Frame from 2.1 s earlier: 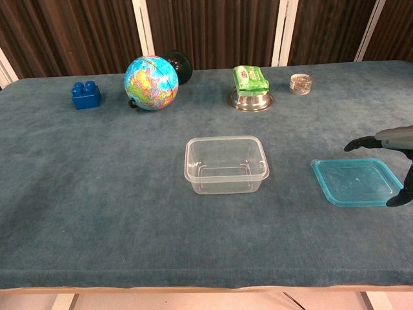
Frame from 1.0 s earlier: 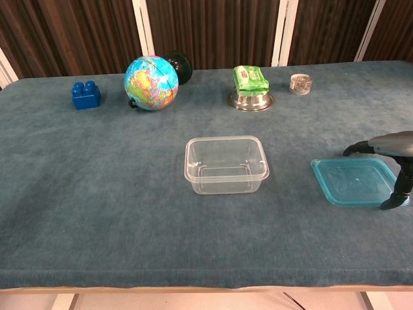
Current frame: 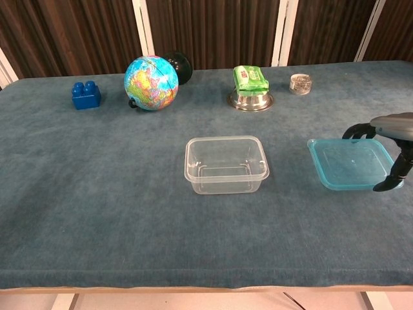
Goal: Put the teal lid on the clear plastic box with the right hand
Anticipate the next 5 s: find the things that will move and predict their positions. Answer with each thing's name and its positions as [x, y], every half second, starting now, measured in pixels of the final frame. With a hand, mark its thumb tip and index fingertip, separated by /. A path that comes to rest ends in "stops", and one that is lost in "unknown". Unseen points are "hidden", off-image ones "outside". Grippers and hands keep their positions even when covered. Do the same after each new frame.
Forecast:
teal plastic lid: [354, 164] [340, 126] [281, 117] [240, 131] [233, 139] [228, 144] [225, 148] [223, 153] [225, 156] stops
five-fingered robot hand: [374, 189]/[343, 139] [357, 156]/[336, 103] [294, 149]/[282, 96] [252, 162]/[244, 108] [245, 171]/[236, 116] [239, 175]/[230, 120] [236, 178]/[227, 123] [234, 181]/[225, 127] [236, 184]/[227, 131] [245, 190]/[230, 132] [250, 185]/[232, 126]

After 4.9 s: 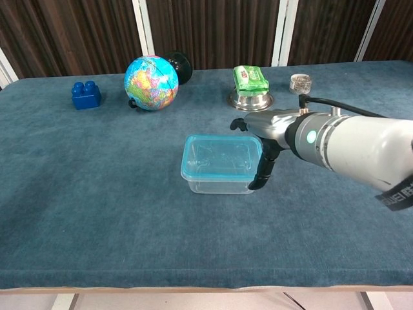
five-fingered robot hand: [249, 187]/[232, 129] [257, 169]/[232, 110] [224, 153]/[210, 133] [218, 149]/[207, 137] [217, 151]/[207, 143] [218, 153]/[207, 145] [221, 151]/[210, 144] [224, 148]/[212, 145] [217, 168]/[205, 164] [214, 172]/[201, 168] [215, 174]/[201, 169]

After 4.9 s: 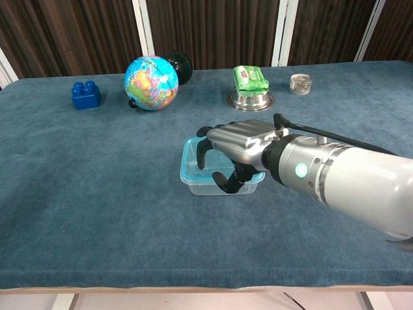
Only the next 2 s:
five-fingered robot hand: [215, 173]/[201, 169] [215, 176]/[201, 170] [217, 176]/[202, 170] [254, 138]/[227, 100] outside

